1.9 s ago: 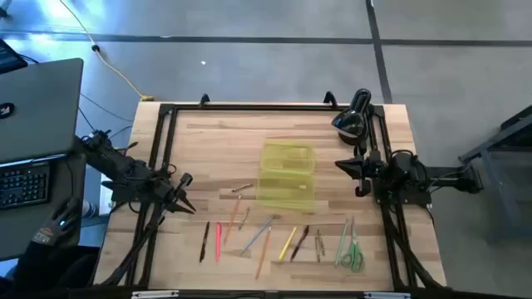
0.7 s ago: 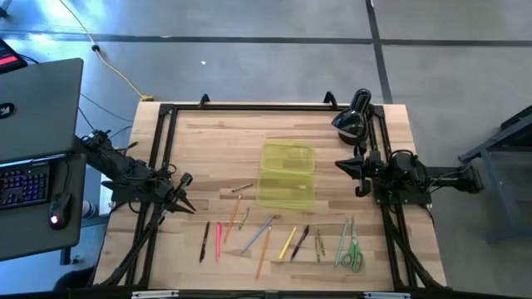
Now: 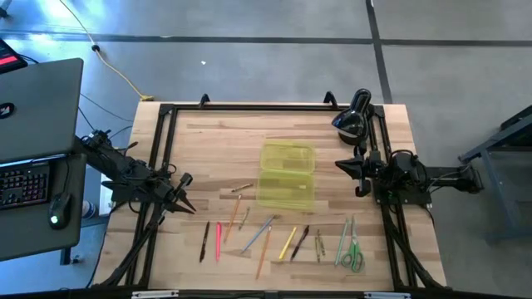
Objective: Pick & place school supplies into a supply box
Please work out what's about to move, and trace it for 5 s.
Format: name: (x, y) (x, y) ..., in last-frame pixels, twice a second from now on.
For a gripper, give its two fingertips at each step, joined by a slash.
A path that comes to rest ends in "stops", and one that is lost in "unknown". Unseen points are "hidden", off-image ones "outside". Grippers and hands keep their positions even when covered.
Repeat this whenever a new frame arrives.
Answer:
robot's left gripper: (196, 211)/(193, 214) (196, 211)/(193, 214) (196, 211)/(193, 214) (199, 203)/(197, 207) (200, 200)/(199, 203) (197, 191)/(195, 194) (206, 184)/(205, 188) (219, 182)/(219, 186) (220, 187)/(220, 191) stops
robot's right gripper: (335, 163)/(335, 163) (335, 163)/(335, 163) (335, 163)/(335, 163) (335, 163)/(335, 163) (335, 163)/(335, 163) (337, 159)/(337, 159) (340, 152)/(340, 152) (338, 145)/(338, 145) (326, 154)/(326, 154) (324, 176)/(324, 176) (323, 180)/(323, 180)

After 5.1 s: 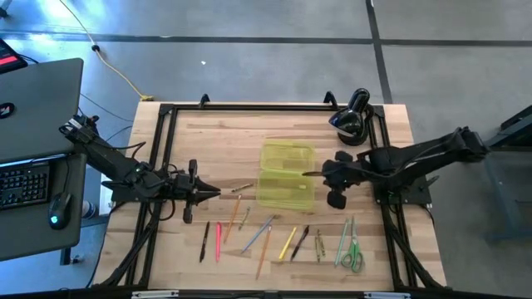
robot's right gripper: (323, 185)/(323, 185) (337, 207)/(337, 207) (341, 215)/(341, 215) (343, 220)/(343, 220) (344, 219)/(346, 219) (351, 233)/(357, 231) (358, 248)/(363, 247) (359, 256)/(364, 255) (358, 263)/(362, 261) (361, 252)/(365, 251) (359, 242)/(363, 241)

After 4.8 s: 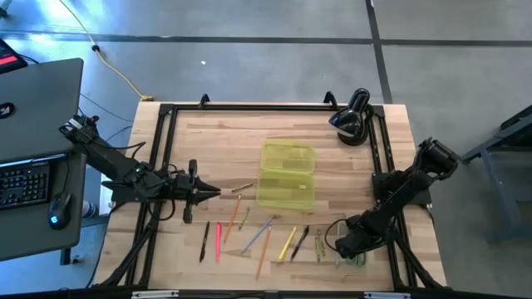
green-handled scissors: (352, 247) (352, 236) (340, 218) (342, 217) (340, 212) (348, 209) (336, 197) (309, 181) (300, 184) (295, 191) (292, 195)
robot's right gripper: (360, 247)/(364, 245) (358, 231)/(362, 230) (352, 214)/(356, 212) (349, 213)/(353, 211) (351, 211)/(352, 210) (367, 213)/(367, 213) (345, 195)/(345, 195) (307, 173)/(307, 173) (303, 179)/(303, 179) (306, 184)/(306, 184) (301, 189)/(301, 188)

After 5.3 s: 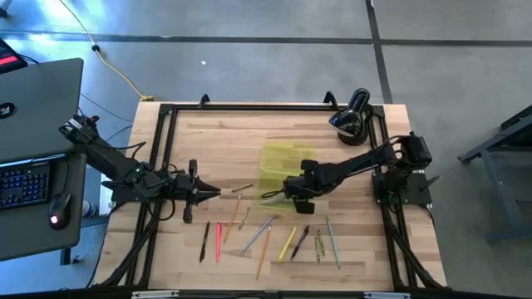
robot's left gripper: (221, 190)/(221, 194) (221, 190)/(221, 194) (221, 190)/(221, 194) (225, 203)/(224, 206) (226, 190)/(227, 194) (227, 189)/(228, 192) (235, 173)/(236, 176) (234, 164)/(235, 167) (236, 168)/(237, 172) (236, 173)/(239, 181) (234, 176)/(237, 184)
robot's right gripper: (300, 189)/(301, 185) (294, 188)/(294, 183) (280, 196)/(280, 191) (279, 197)/(280, 192) (279, 196)/(280, 191) stops

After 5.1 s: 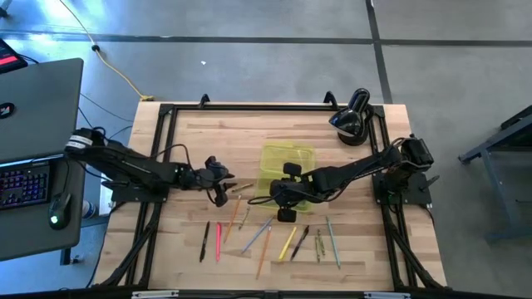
robot's left gripper: (235, 177)/(237, 185) (240, 183)/(242, 191) (239, 183)/(241, 190) (244, 181)/(247, 189) (244, 181)/(248, 187) (245, 183)/(246, 184) (250, 176)/(251, 177) (269, 182)/(269, 184) (279, 190)/(280, 192) (280, 191)/(281, 196) (280, 181)/(283, 190)
robot's right gripper: (276, 195)/(276, 190) (275, 195)/(276, 190) (275, 195)/(276, 190) (275, 195)/(276, 190) (275, 195)/(276, 190) (275, 195)/(276, 190) (275, 195)/(276, 190) (278, 199)/(279, 194) (297, 212)/(297, 207) (296, 212)/(296, 207) (302, 214)/(304, 209)

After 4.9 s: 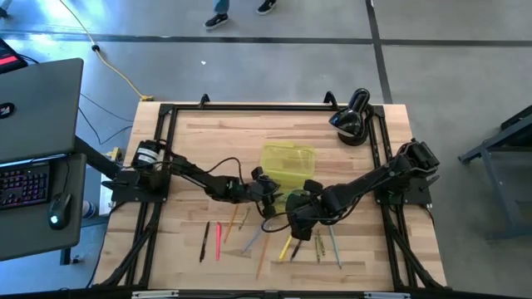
teal pen: (333, 243) (333, 243) hidden (333, 243) (333, 243) (333, 243) (334, 242) (334, 235) (335, 217) (328, 211) (318, 202)
robot's left gripper: (280, 185)/(283, 193) (279, 174)/(282, 183) (276, 173)/(279, 181) (278, 171)/(281, 180) (278, 171)/(281, 180) (278, 171)/(281, 180) (278, 171)/(281, 180) (278, 171)/(281, 180) (278, 171)/(281, 179) (278, 171)/(282, 179) (274, 159)/(277, 168)
robot's right gripper: (296, 212)/(298, 207) (327, 228)/(330, 224) (330, 227)/(334, 224) (331, 245)/(335, 242) (331, 243)/(335, 240) (330, 241)/(333, 238) (333, 240)/(336, 238) (334, 229)/(334, 229) (333, 213)/(333, 212) (327, 213)/(327, 213) (296, 193)/(296, 193)

